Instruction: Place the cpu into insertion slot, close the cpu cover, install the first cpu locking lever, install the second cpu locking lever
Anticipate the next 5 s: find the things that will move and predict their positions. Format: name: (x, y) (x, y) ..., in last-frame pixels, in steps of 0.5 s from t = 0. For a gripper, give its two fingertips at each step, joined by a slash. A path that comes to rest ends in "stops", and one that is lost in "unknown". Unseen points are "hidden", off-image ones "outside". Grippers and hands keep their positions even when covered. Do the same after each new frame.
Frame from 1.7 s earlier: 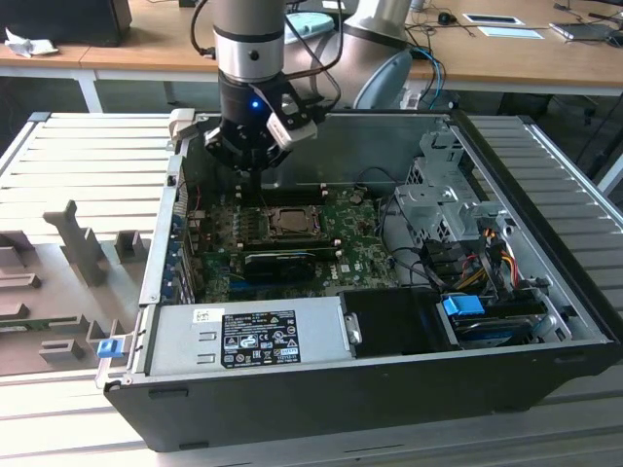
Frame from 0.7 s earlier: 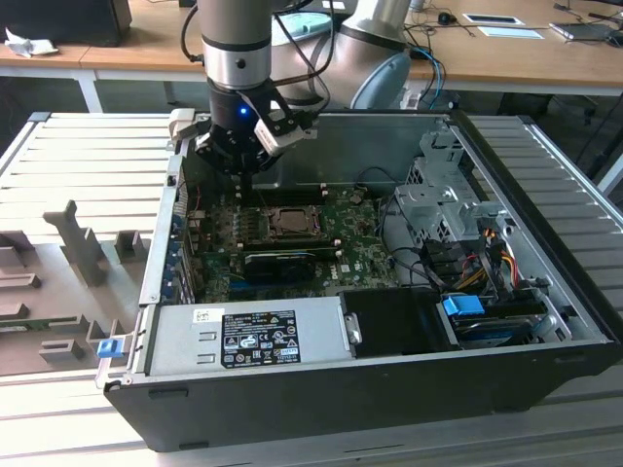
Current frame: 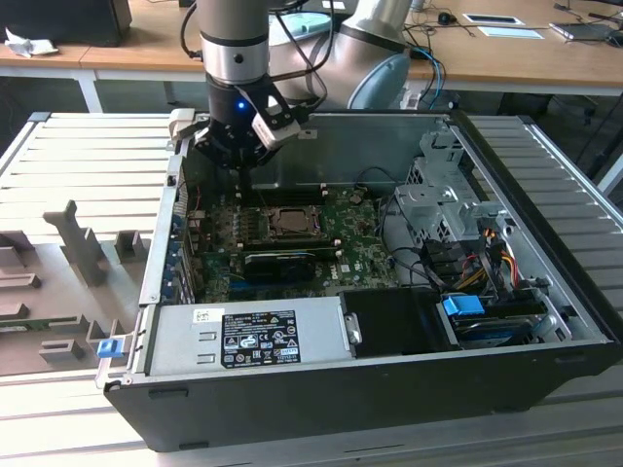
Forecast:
first metal CPU locking lever: (259, 195) (260, 195) (264, 195) (275, 197) (286, 198) (288, 198) stops
gripper: (249, 189)/(249, 189) (251, 189)/(250, 189) (255, 189)/(255, 189) (261, 190)/(260, 190) (277, 190)/(276, 190) (286, 190)/(285, 190) (285, 186)/(285, 186) (285, 194)/(285, 194) (287, 196)/(287, 196) (293, 196)/(292, 196) (296, 199)/(296, 199)

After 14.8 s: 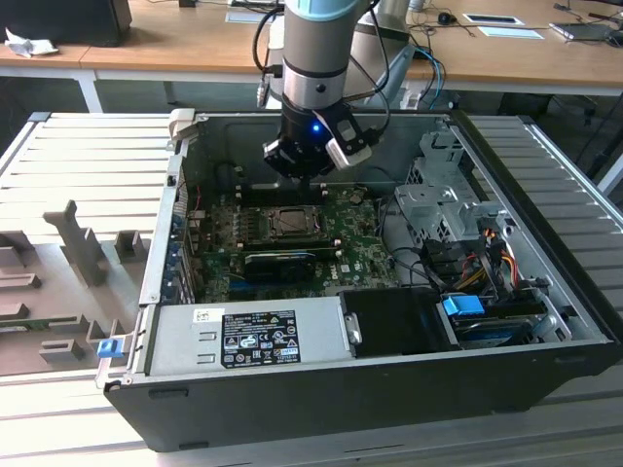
gripper: (307, 194)/(306, 194) (307, 201)/(307, 201) (308, 209)/(308, 209) (308, 206)/(308, 206) (309, 207)/(309, 207) (310, 214)/(309, 214) (310, 219)/(310, 219) stops

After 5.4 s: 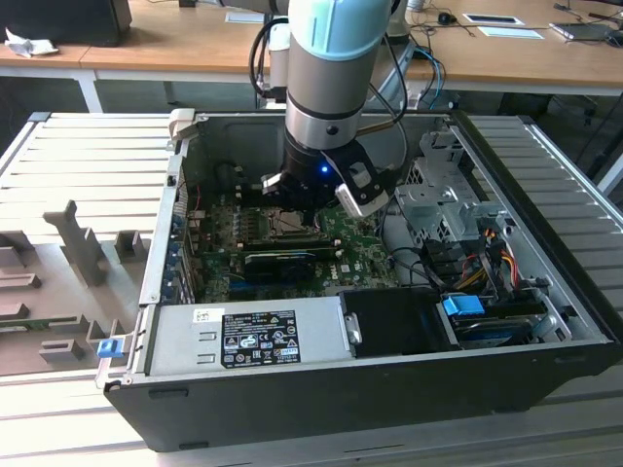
gripper: (310, 224)/(309, 224) (308, 224)/(307, 224) (301, 225)/(300, 225) (300, 226)/(300, 226) (300, 226)/(300, 226) (300, 227)/(300, 227) (300, 228)/(300, 228) (297, 230)/(296, 230) (285, 230)/(284, 230) (281, 235)/(281, 235) (278, 236)/(278, 236)

